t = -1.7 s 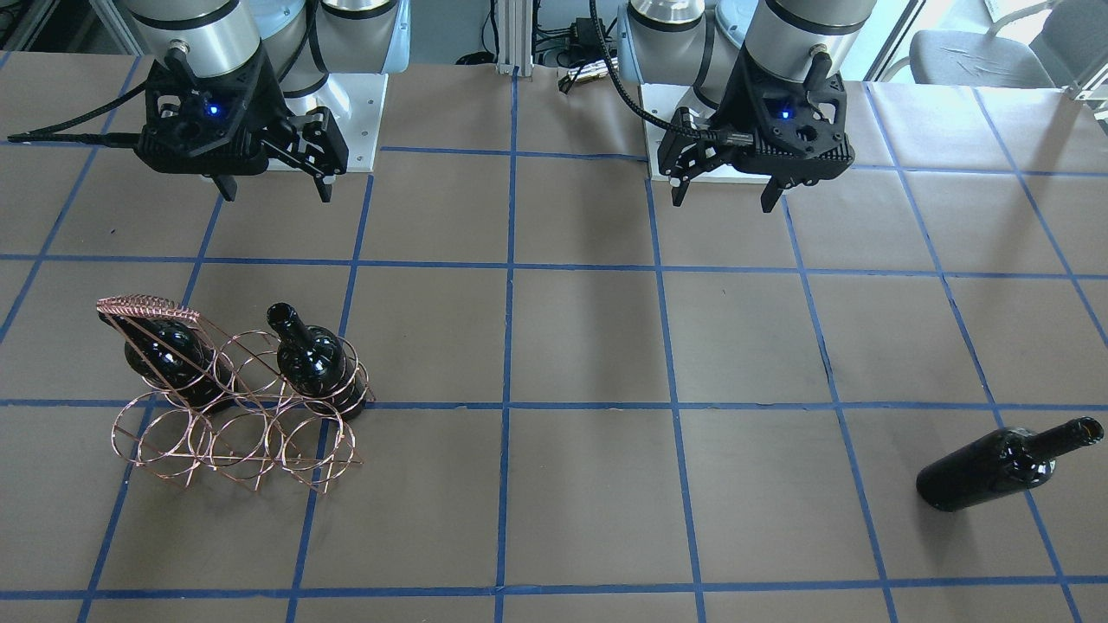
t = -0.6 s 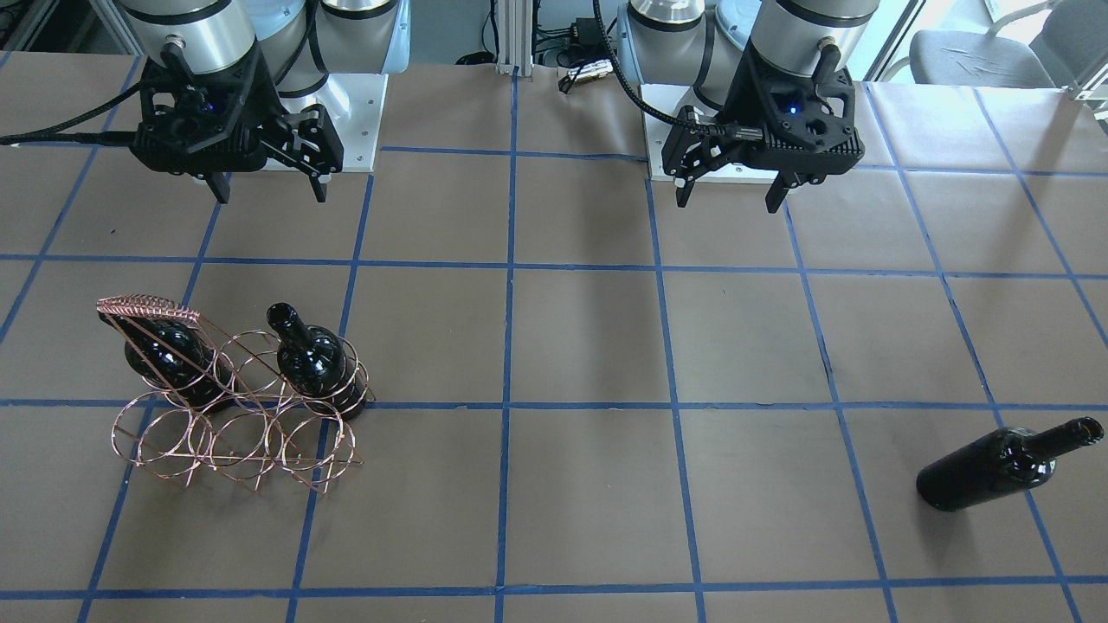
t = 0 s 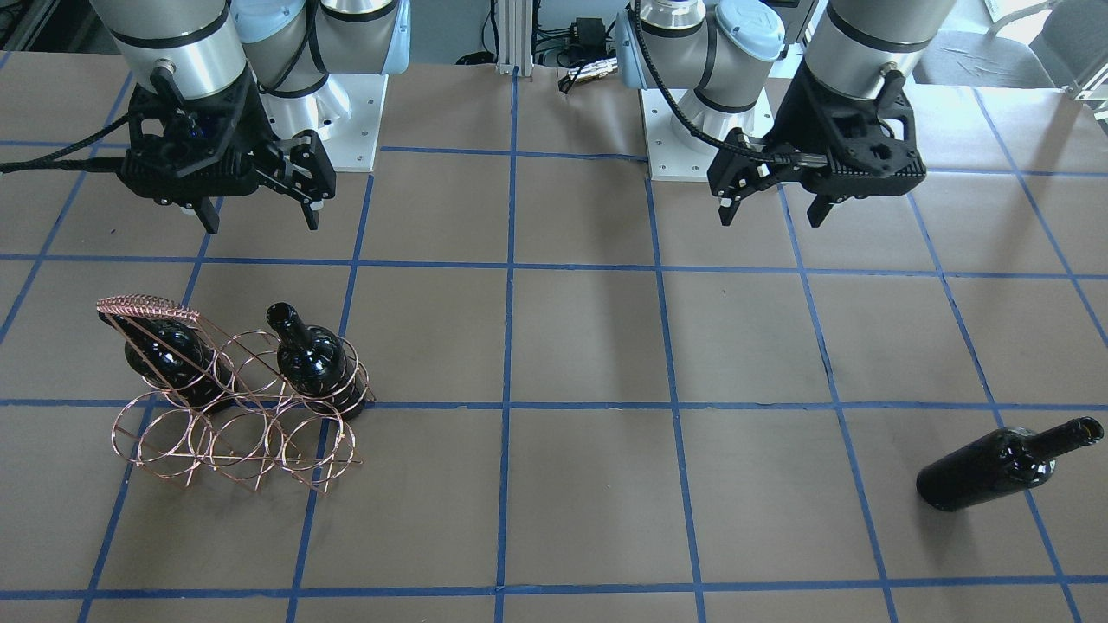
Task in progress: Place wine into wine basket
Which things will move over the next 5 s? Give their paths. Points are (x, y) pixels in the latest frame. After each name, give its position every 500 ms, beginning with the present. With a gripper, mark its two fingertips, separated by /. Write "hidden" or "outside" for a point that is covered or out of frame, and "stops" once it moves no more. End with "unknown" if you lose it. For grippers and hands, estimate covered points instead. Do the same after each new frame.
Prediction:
dark wine bottle: (999, 467) (999, 467) (999, 467) (999, 467) (999, 467) (999, 467) (999, 467) (999, 467) (996, 467) (992, 456) (973, 430)
robot's left gripper: (814, 227)/(735, 226) (906, 254)/(833, 263) (1080, 325)/(1006, 332) outside/(1059, 421) (1103, 451)/(1032, 449) (1090, 447)/(1032, 443) (1076, 449)/(1044, 446) (1077, 452)/(1038, 448) (1067, 461)/(1029, 456) (1055, 452)/(1030, 449) (1046, 426)/(1020, 423)
robot's right gripper: (302, 208)/(203, 208) (296, 130)/(192, 127) (301, 93)/(199, 89) (278, 78)/(172, 70) (269, 87)/(160, 81) (274, 145)/(165, 146) (283, 174)/(174, 179) stops

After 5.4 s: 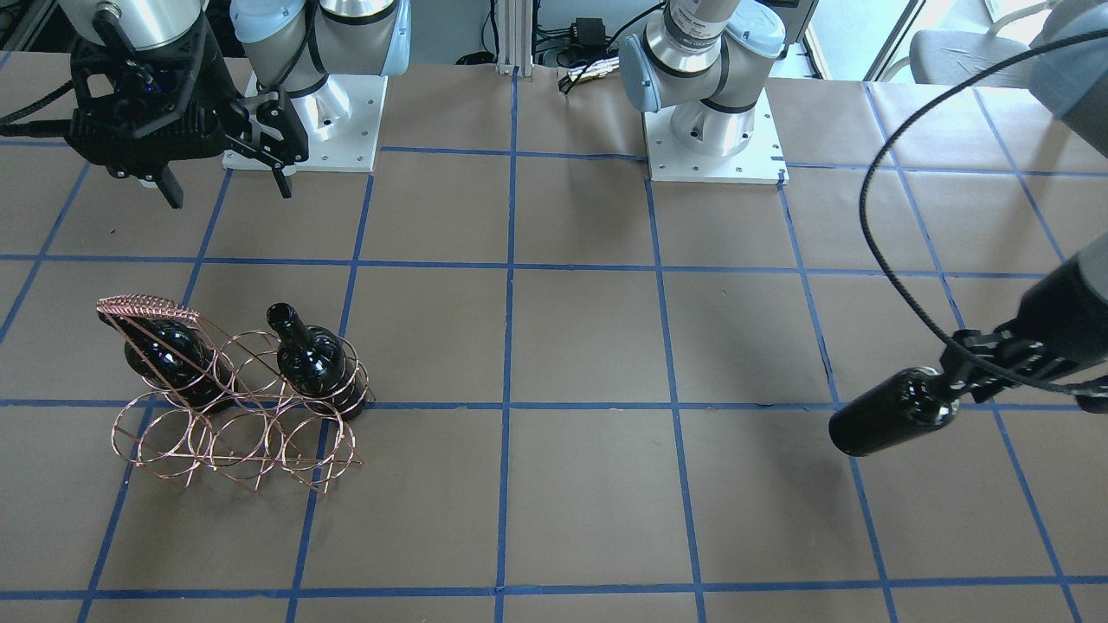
dark wine bottle: (905, 407) (719, 345) (622, 326) (598, 318) (593, 310) (589, 304) stops
robot's left gripper: (933, 387)/(907, 387) (751, 327)/(724, 327) (641, 312)/(615, 310) (611, 303)/(586, 300) (609, 301)/(585, 298) (619, 298)/(577, 294) (680, 282)/(602, 279) (857, 301)/(776, 307) (985, 314)/(913, 325) (984, 320)/(914, 331) (979, 323)/(910, 334)
robot's right gripper: (276, 176)/(167, 181) (266, 175)/(155, 179) (266, 174)/(155, 179) (264, 177)/(155, 175) (262, 176)/(153, 171) (262, 179)/(154, 173) (272, 181)/(169, 169) (359, 185)/(263, 173) (510, 205)/(422, 198) (602, 238)/(524, 230) (616, 258)/(542, 251)

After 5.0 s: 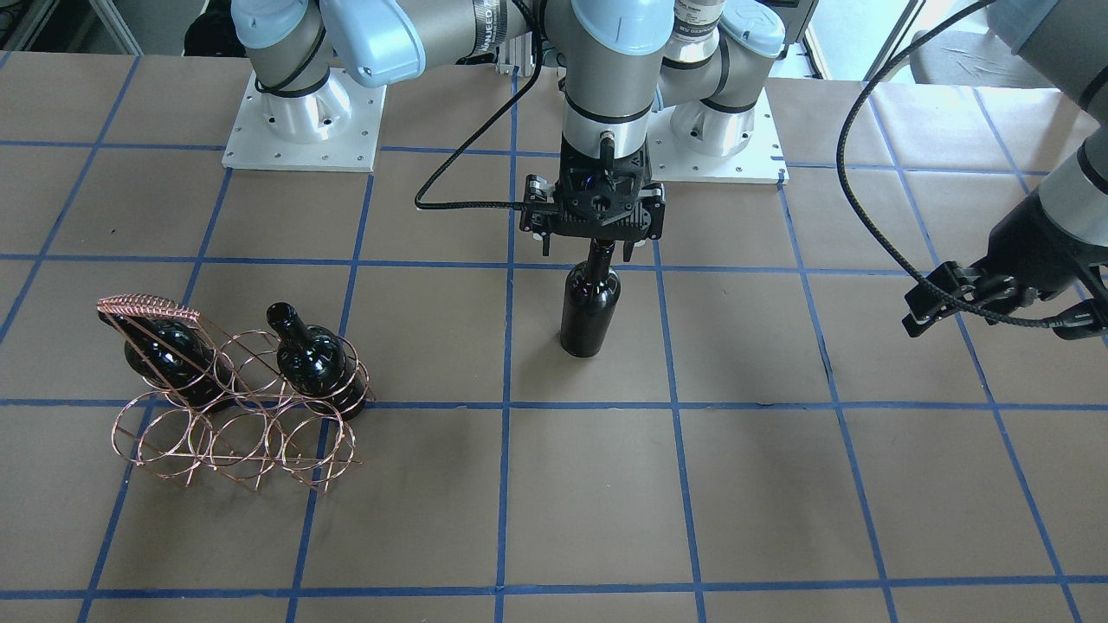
dark wine bottle: (590, 301) (590, 301) (590, 301) (590, 301) (590, 301) (541, 265) (410, 219) (229, 202) (199, 242) (184, 275) (194, 293)
robot's left gripper: (978, 323)/(909, 334) (973, 326)/(904, 336) (966, 328)/(899, 339) (961, 329)/(894, 340) (955, 331)/(889, 342) (953, 332)/(886, 343) (927, 328)/(857, 338) (869, 304)/(793, 314) (845, 297)/(768, 305) stops
robot's right gripper: (617, 259)/(542, 252) (625, 265)/(552, 258) (625, 267)/(554, 260) (622, 269)/(562, 264) (603, 271)/(577, 268) (578, 237)/(552, 235) (407, 149)/(375, 145) (197, 118)/(158, 114) (134, 147)/(94, 143) (138, 204)/(99, 201) (147, 225)/(110, 222)

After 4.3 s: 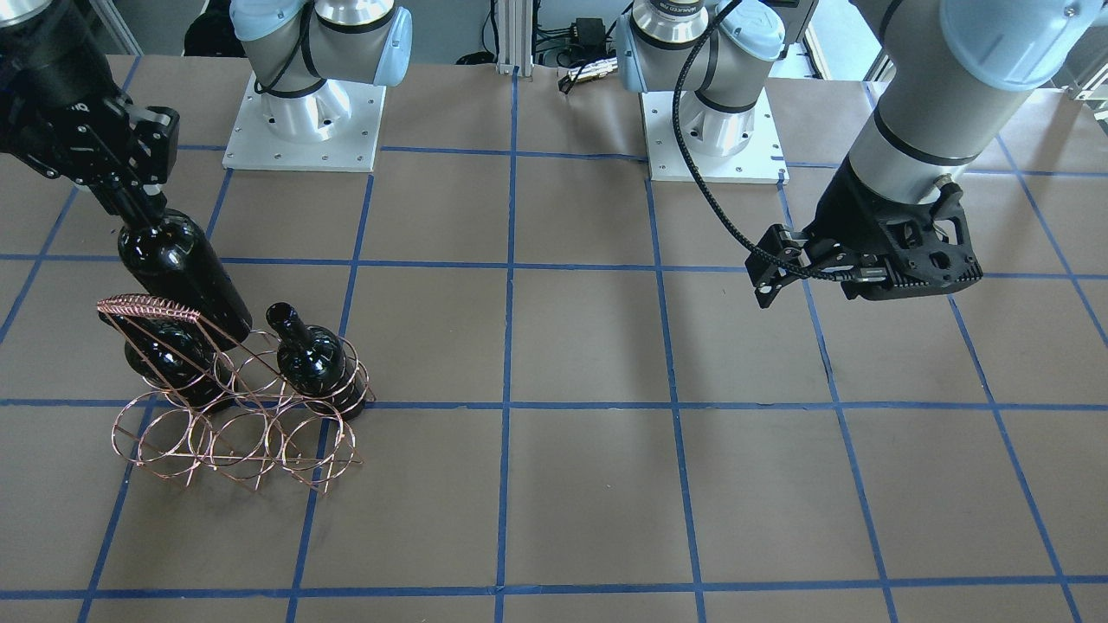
dark wine bottle: (180, 268) (190, 286) (201, 304) (207, 315) (210, 319) (213, 324) (219, 330) (226, 336) (233, 344) (241, 352) (242, 354)
robot's left gripper: (841, 296)/(764, 304) (842, 295)/(764, 303) (842, 296)/(764, 303) (840, 297)/(762, 304) (839, 298)/(762, 305) (840, 296)/(763, 303) (842, 270)/(762, 275) (836, 252)/(755, 256) (835, 249)/(754, 252) stops
robot's right gripper: (138, 186)/(99, 183) (146, 219)/(108, 216) (149, 239)/(111, 237) (156, 255)/(120, 252) (158, 261)/(122, 259) (162, 266)/(126, 264) (170, 271)/(136, 269) (181, 294)/(147, 292) (193, 304)/(161, 302) (204, 315)/(173, 313) (208, 317)/(177, 315)

